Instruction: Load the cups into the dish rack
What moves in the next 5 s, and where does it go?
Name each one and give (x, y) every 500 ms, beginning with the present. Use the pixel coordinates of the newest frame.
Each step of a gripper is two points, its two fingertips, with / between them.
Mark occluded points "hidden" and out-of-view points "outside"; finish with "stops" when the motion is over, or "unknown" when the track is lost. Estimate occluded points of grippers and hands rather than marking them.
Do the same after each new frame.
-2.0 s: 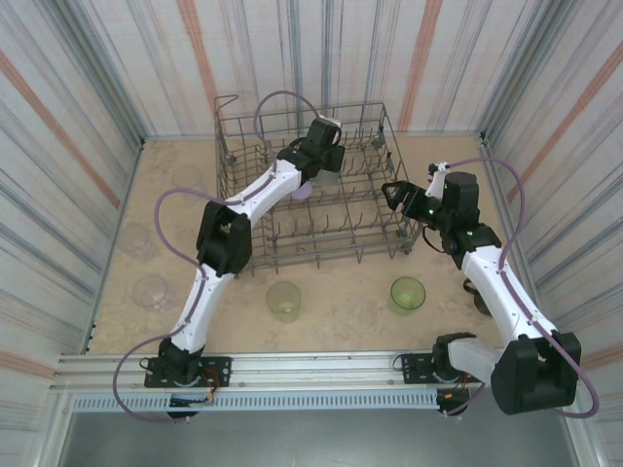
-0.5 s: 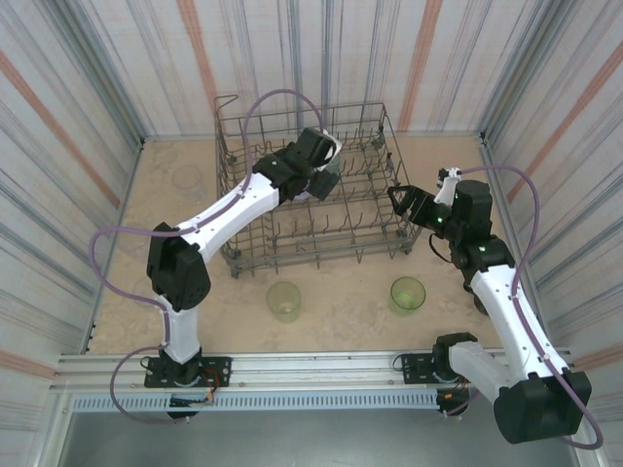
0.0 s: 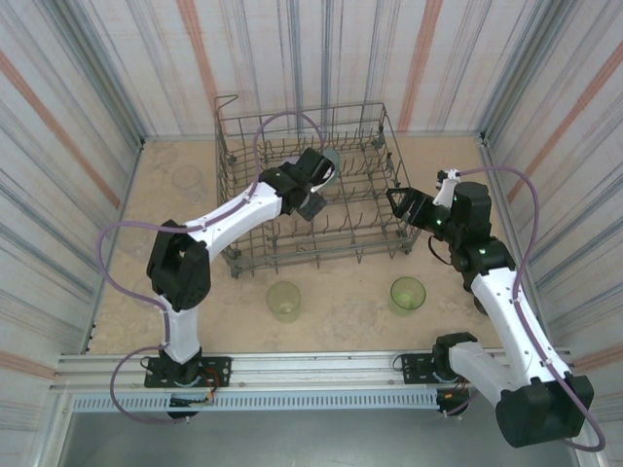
lavender cup: (295, 173) (294, 172) (294, 171) (295, 167) (296, 163) (297, 162) (297, 160) stops
robot's left gripper: (286, 178)/(311, 203) (278, 174)/(301, 197) (280, 167)/(302, 187) (277, 152)/(300, 169) (279, 147)/(301, 161) (276, 150)/(300, 162) (270, 145)/(300, 157) (252, 128)/(286, 138) (252, 131)/(286, 139) (267, 131)/(301, 138) (285, 140)/(315, 146)

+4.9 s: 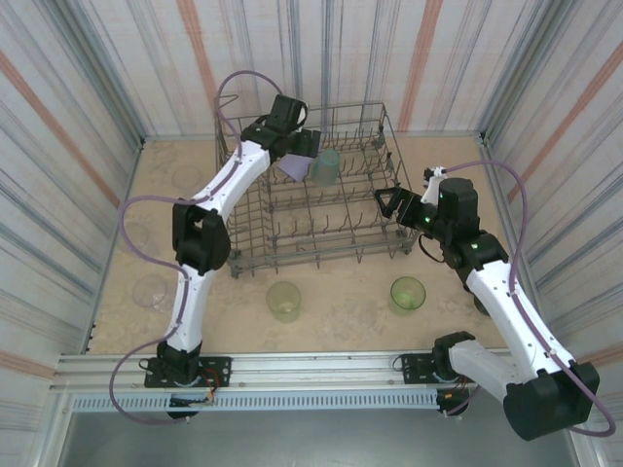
lavender cup: (300, 157) (300, 157) (300, 157) (299, 157) (297, 151) (294, 146) (295, 150) (299, 141) (300, 140) (298, 144) (297, 148)
robot's left gripper: (284, 138)/(315, 143) (289, 143)/(316, 148) (291, 146)/(318, 152) (294, 145)/(314, 151) (291, 142)/(312, 147) (278, 116)/(302, 119) (282, 141)/(305, 141) (293, 127)/(316, 130) (288, 128)/(312, 131) (284, 134)/(307, 136) (286, 138)/(309, 140)

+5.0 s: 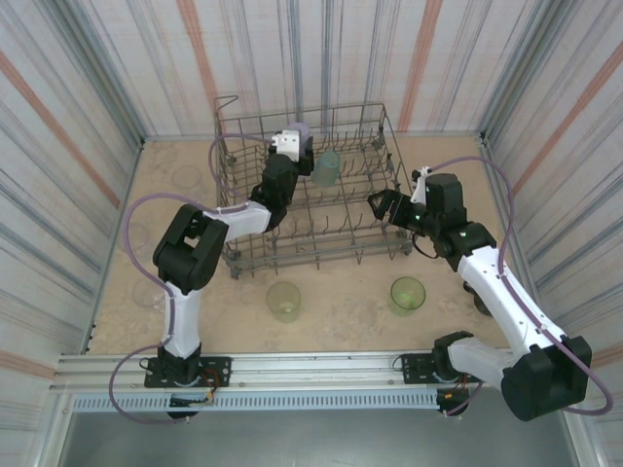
lavender cup: (297, 148) (295, 154) (295, 159) (295, 162) (295, 163) (295, 164) (294, 173) (292, 176) (291, 180) stops
robot's left gripper: (286, 138)/(309, 140) (285, 146)/(307, 147) (284, 150)/(306, 151) (284, 152)/(306, 153) (283, 154)/(304, 155) (282, 154)/(304, 155) (274, 159)/(306, 159) (268, 160)/(299, 153) (247, 146)/(279, 134) (241, 156)/(274, 146) (231, 159)/(267, 150)
robot's right gripper: (370, 199)/(398, 208) (370, 199)/(397, 209) (369, 199)/(397, 209) (369, 199)/(397, 208) (359, 169)/(387, 178) (348, 162)/(375, 171) (346, 160)/(373, 168) (346, 159)/(374, 166) (351, 162)/(379, 169) (360, 169)/(388, 176) (375, 214)/(408, 222)

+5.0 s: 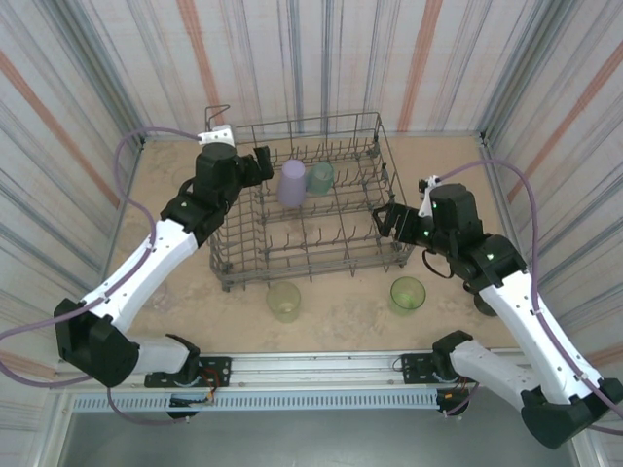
translucent green cup: (407, 296) (407, 296) (407, 296) (414, 292) (426, 281) (449, 240) (436, 188) (398, 157) (375, 134) (349, 124) (326, 128)
robot's left gripper: (231, 159)/(266, 150) (235, 184)/(270, 178) (226, 201)/(262, 195) (225, 202)/(260, 195) (227, 203)/(262, 196) (227, 196)/(263, 190) (236, 178)/(272, 171) (257, 157)/(288, 146) (265, 143)/(284, 120) (280, 140)/(288, 112) (292, 133)/(293, 103)
robot's right gripper: (375, 213)/(407, 221) (376, 262)/(411, 270) (379, 285)/(409, 292) (387, 290)/(395, 292) (417, 277)/(418, 277) (446, 234)/(447, 234) (432, 179)/(433, 179) (399, 145)/(400, 146) (378, 125)/(378, 125) (355, 116)/(355, 116) (331, 124)/(331, 124)

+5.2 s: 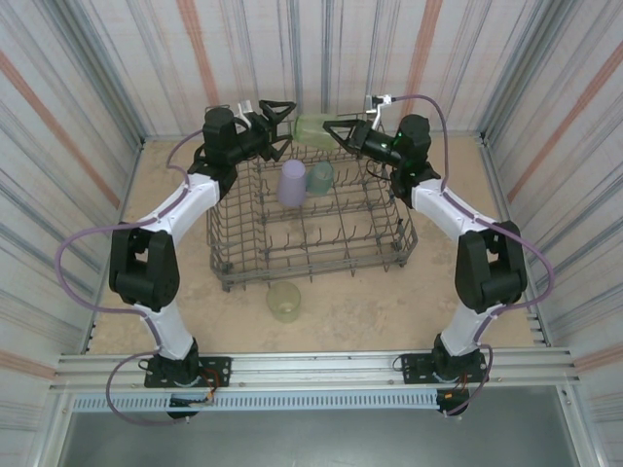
translucent green cup: (317, 131) (304, 130) (305, 132) (315, 131) (332, 129) (349, 133) (358, 151) (357, 159) (359, 163) (359, 164) (357, 167)
robot's left gripper: (292, 136)/(293, 106) (297, 134)/(297, 108) (296, 132)/(296, 111) (299, 131)/(302, 110) (313, 109)/(325, 93) (334, 123)/(355, 115) (342, 139)/(365, 137) (343, 145)/(366, 146) (347, 149)/(370, 152) (347, 148)/(369, 153) (346, 157)/(368, 163)
robot's right gripper: (325, 125)/(325, 125) (312, 123)/(312, 123) (311, 120)/(312, 122) (319, 117)/(327, 126) (363, 149)/(381, 159) (400, 176)/(423, 187) (407, 198)/(432, 209) (410, 203)/(434, 216) stops

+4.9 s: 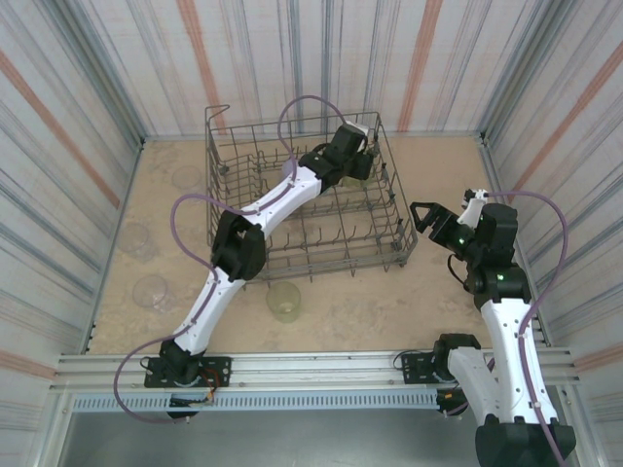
translucent green cup: (357, 167) (357, 167) (357, 169) (357, 177) stops
robot's left gripper: (346, 156)/(368, 162) (345, 155)/(367, 161) (346, 155)/(368, 161) (344, 154)/(374, 161) (339, 152)/(371, 157) (326, 121)/(363, 124) (295, 153)/(333, 157) (275, 190)/(313, 194) (286, 236)/(323, 245) (289, 271)/(315, 278) (290, 287)/(309, 291)
robot's right gripper: (412, 206)/(436, 219) (412, 206)/(436, 219) (413, 205)/(437, 218) (413, 205)/(437, 218) (413, 206)/(436, 219) (412, 212)/(435, 226) (410, 218)/(432, 234) (395, 229)/(419, 243) (400, 236)/(426, 251) stops

